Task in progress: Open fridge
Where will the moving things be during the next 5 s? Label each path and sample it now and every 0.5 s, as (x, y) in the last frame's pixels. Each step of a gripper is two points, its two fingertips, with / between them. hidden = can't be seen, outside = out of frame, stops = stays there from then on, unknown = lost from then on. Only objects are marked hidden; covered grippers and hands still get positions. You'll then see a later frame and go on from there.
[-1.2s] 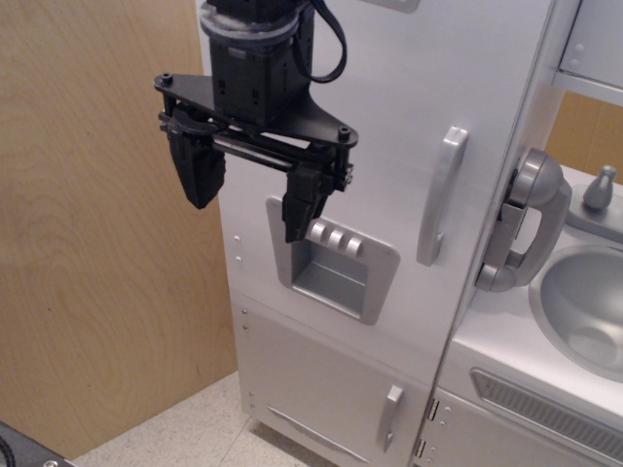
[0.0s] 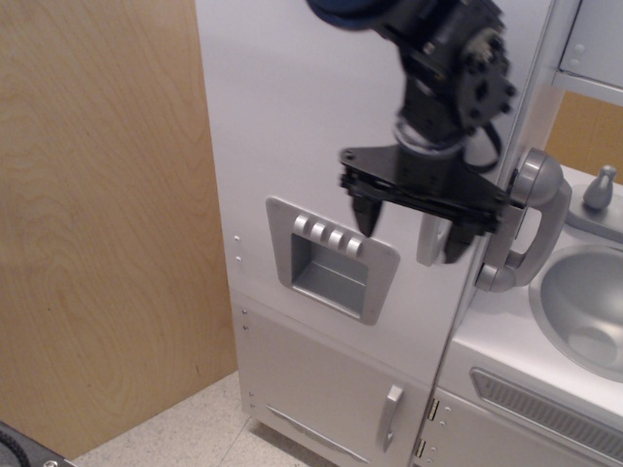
white fridge door with ice dispenser: (358, 170) (358, 170) (358, 170) (352, 175) (343, 180) (331, 185) (326, 188) (326, 188) (326, 188) (297, 200) (232, 219)
black two-finger gripper: (367, 236)/(449, 263) (409, 221)/(488, 249) (398, 197)/(456, 219) (389, 218)/(426, 235) (362, 232)/(394, 248) (320, 259)/(381, 292) (352, 304)/(433, 359) (455, 296)/(534, 353) (482, 270)/(557, 324) (387, 250)/(457, 300) (280, 247)/(348, 294)

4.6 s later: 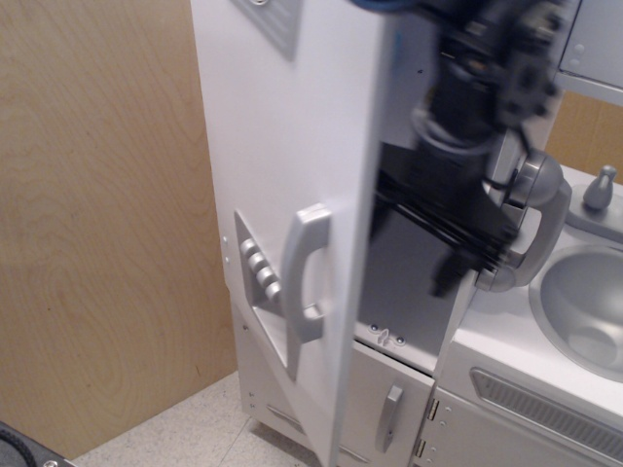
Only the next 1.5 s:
white fridge door with ice dispenser: (291, 202) (217, 223) (141, 213) (106, 193)
black two-finger gripper: (368, 246)/(437, 296) (258, 248)/(325, 294) (153, 229)/(220, 276) (97, 187)/(164, 228)

